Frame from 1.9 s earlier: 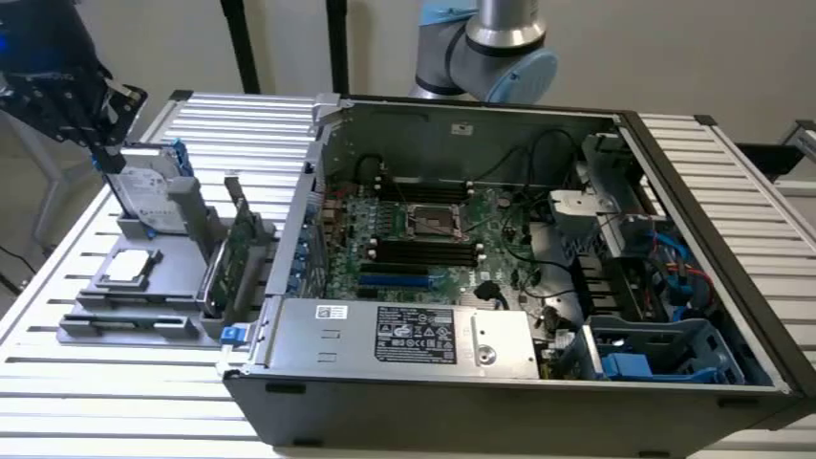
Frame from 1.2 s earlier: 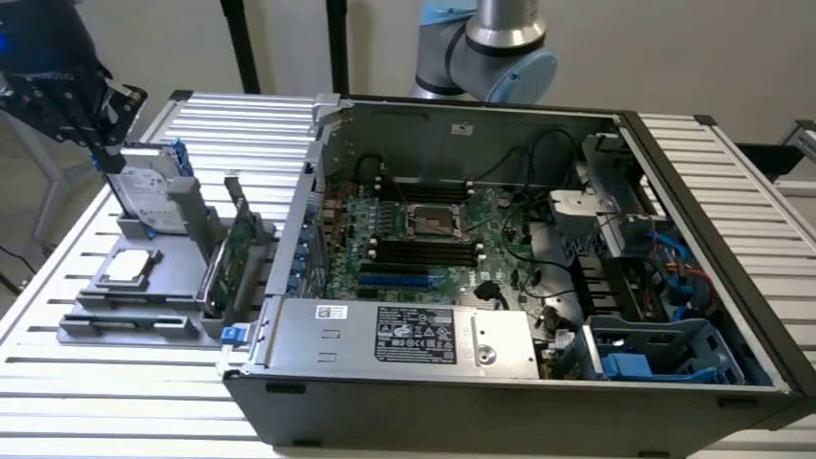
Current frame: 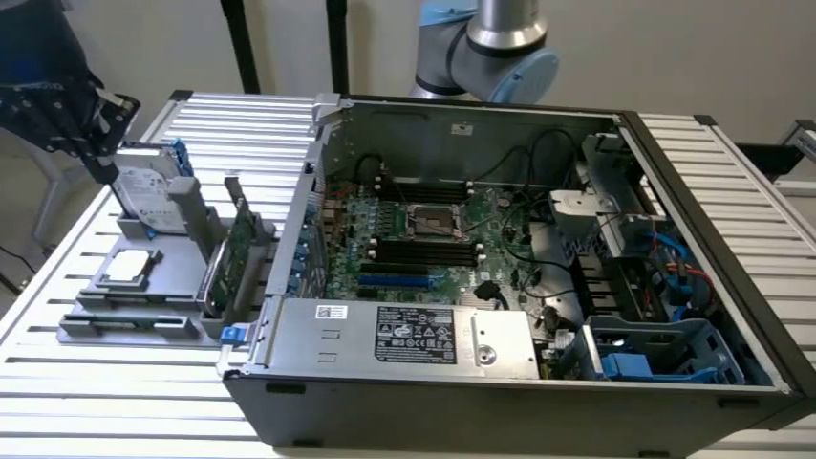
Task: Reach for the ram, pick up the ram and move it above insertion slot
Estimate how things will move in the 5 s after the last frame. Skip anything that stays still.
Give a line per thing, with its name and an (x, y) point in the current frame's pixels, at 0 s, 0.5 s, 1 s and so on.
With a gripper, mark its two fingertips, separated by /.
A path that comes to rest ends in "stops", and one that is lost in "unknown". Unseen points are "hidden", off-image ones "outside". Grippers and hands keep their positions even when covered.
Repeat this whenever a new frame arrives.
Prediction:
gripper: (113, 176)/(112, 176) (104, 189)/(104, 189) (95, 204)/(94, 204) (86, 221)/(85, 221) (80, 235)/(80, 235) (84, 240)/(84, 240) stops

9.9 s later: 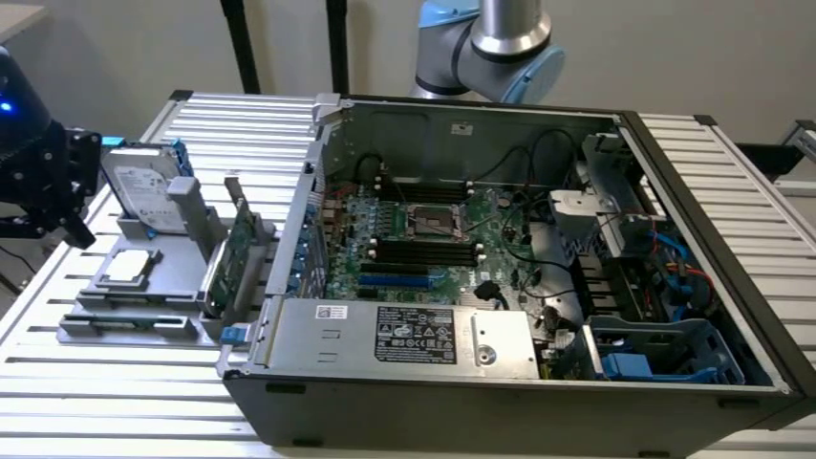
gripper: (85, 244)/(85, 244) (85, 245)/(85, 246) (86, 247)/(85, 247) (86, 248)/(85, 248) (85, 249)/(85, 249) (86, 248)/(85, 249) (88, 244)/(84, 252) (93, 239)/(81, 262) (98, 243)/(85, 270) (102, 249)/(89, 276) (105, 255)/(93, 281)

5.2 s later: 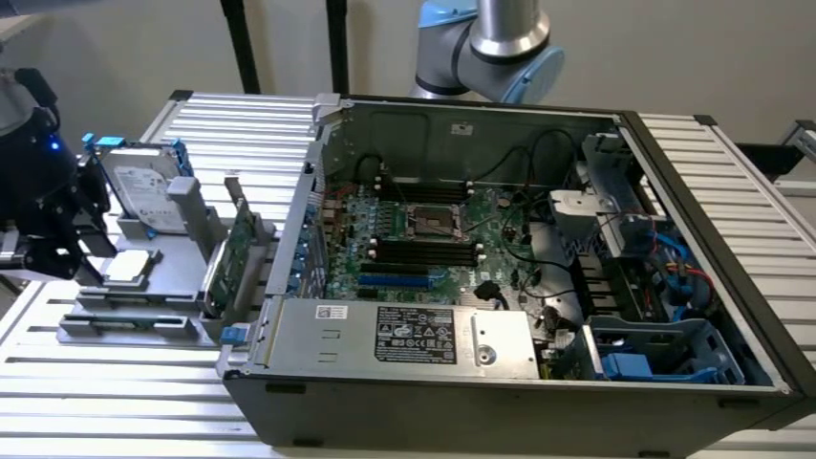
gripper: (107, 257)/(94, 284) (109, 263)/(97, 289) (112, 268)/(100, 294) (115, 273)/(103, 299) (118, 278)/(107, 304) (121, 283)/(111, 309) (125, 288)/(114, 313) (128, 293)/(118, 319) (131, 298)/(121, 324) (133, 303)/(124, 328) (137, 307)/(127, 333)

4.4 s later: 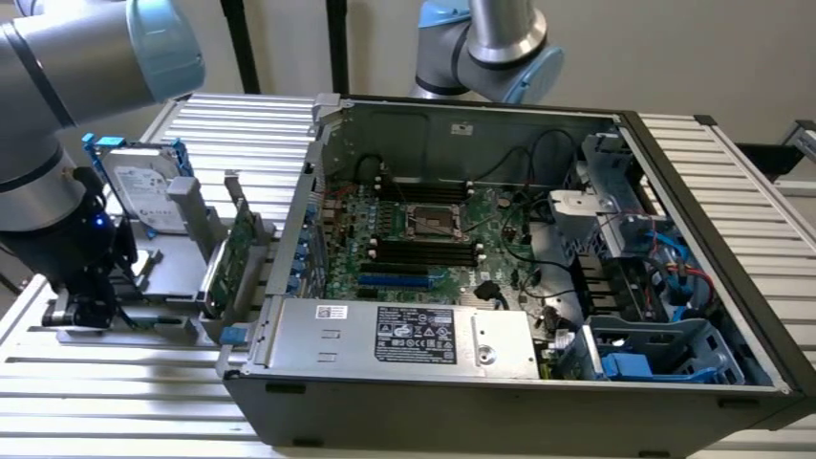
gripper: (133, 302)/(123, 328) (136, 307)/(126, 332) (139, 310)/(129, 335) (139, 311)/(129, 335) (137, 319)/(133, 328) (136, 322)/(134, 326) (135, 322)/(134, 325) (136, 322)/(134, 325) (136, 320)/(135, 323) stops

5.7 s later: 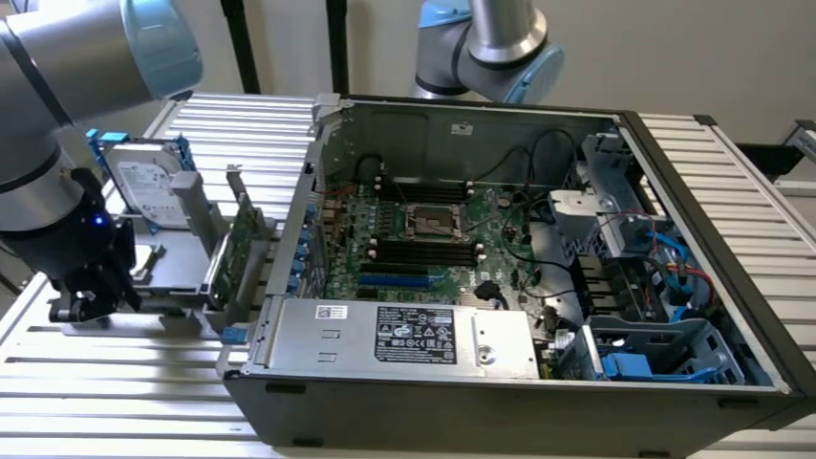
green RAM stick: (125, 311) (120, 301) (118, 290) (116, 278) (128, 265) (140, 251) (154, 237) (168, 222) (183, 205) (206, 196) (221, 191)
gripper: (132, 309)/(131, 312) (128, 303)/(127, 305) (123, 292)/(122, 295) (124, 280)/(123, 283) (134, 268)/(133, 271) (148, 254)/(146, 257) (162, 240)/(161, 243) (178, 223)/(177, 227) (196, 206)/(195, 209) (219, 195)/(218, 199) (246, 191)/(246, 194)

